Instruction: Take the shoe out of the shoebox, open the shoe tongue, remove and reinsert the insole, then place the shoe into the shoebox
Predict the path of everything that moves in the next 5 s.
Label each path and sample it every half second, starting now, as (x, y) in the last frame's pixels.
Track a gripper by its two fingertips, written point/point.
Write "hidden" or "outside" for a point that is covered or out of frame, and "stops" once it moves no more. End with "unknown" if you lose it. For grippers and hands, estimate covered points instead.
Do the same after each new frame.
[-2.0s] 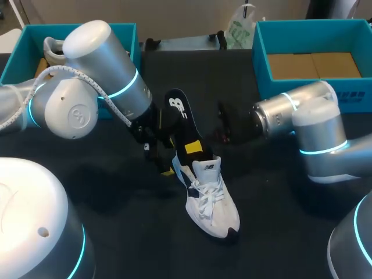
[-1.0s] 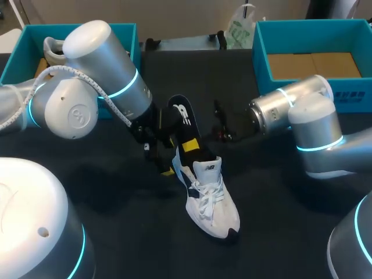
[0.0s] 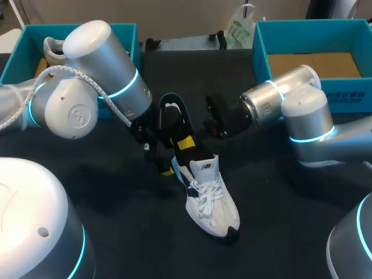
black insole with white logo: (189, 147) (191, 145) (191, 145) (192, 146) (192, 145) (193, 149) (196, 154) stops
robot's right gripper: (179, 147)/(179, 147) (180, 144)/(180, 144) (183, 147)/(180, 146) (191, 153)/(189, 152) (192, 153)/(192, 153) (191, 157)/(190, 157) (192, 164)/(192, 164) (194, 166)/(193, 166) (193, 162)/(191, 162) (191, 156)/(189, 155) (192, 154)/(191, 154)

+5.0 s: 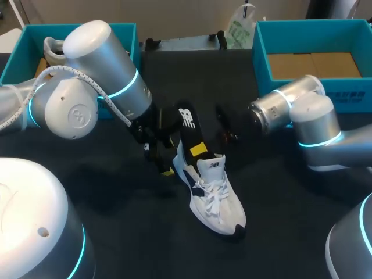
black insole with white logo: (198, 154) (200, 161) (201, 161) (202, 160) (203, 163) (204, 166) (206, 170) (208, 176) (206, 178) (206, 178) (208, 182)
robot's right gripper: (192, 154)/(191, 154) (193, 164)/(193, 164) (194, 162)/(192, 161) (191, 152)/(190, 152) (192, 160)/(192, 160) (192, 164)/(191, 164) (191, 155)/(191, 155) (192, 161)/(192, 161) (191, 164)/(191, 164) (190, 156)/(189, 156) (192, 162)/(192, 162)

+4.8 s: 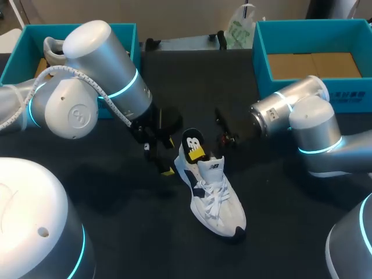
robot's right gripper: (191, 159)/(190, 159) (192, 167)/(192, 167) (189, 159)/(188, 159) (190, 159)/(190, 159) (190, 166)/(190, 167) (190, 158)/(189, 158) (190, 158)/(190, 158) (190, 162)/(190, 162) (191, 157)/(192, 157) (196, 150)/(197, 149) (200, 144)/(203, 144)

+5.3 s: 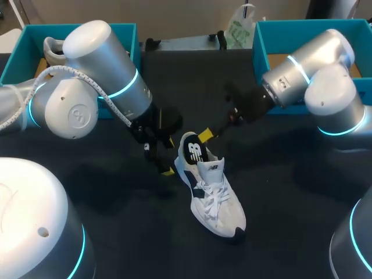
robot's left gripper: (170, 150)/(171, 173) (164, 143)/(162, 166) (139, 131)/(135, 154) (134, 127)/(129, 149) (127, 123)/(119, 144) (113, 111)/(101, 131) (101, 97)/(83, 117) (97, 93)/(79, 112) stops
robot's right gripper: (201, 141)/(205, 140) (203, 137)/(208, 137) (204, 131)/(214, 131) (207, 128)/(219, 129) (209, 131)/(224, 129) (213, 130)/(224, 126) (205, 128)/(208, 127) (198, 130)/(198, 130) (189, 140)/(189, 140) (186, 146)/(186, 146) (194, 150)/(194, 150)

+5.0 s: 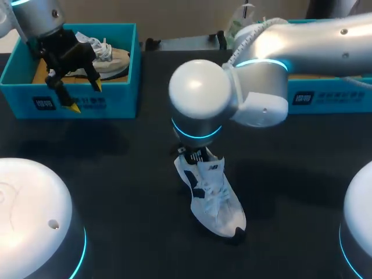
robot's right gripper: (194, 150)/(194, 150) (194, 154)/(194, 154) (196, 149)/(196, 149) (197, 157)/(197, 157) (194, 151)/(194, 151) (195, 151)/(195, 151) (196, 160)/(196, 160) (196, 152)/(196, 152) (199, 163)/(199, 163) (197, 158)/(197, 158) (203, 158)/(203, 158)

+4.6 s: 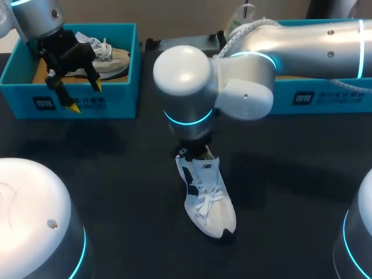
robot's right gripper: (199, 158)/(199, 158) (202, 159)/(202, 159) (197, 158)/(197, 158) (200, 161)/(200, 161) (199, 163)/(200, 163) (190, 167)/(208, 161) (184, 171)/(214, 163) (185, 176)/(216, 170) (186, 183)/(218, 178) (191, 191)/(223, 187) (200, 172)/(214, 168)

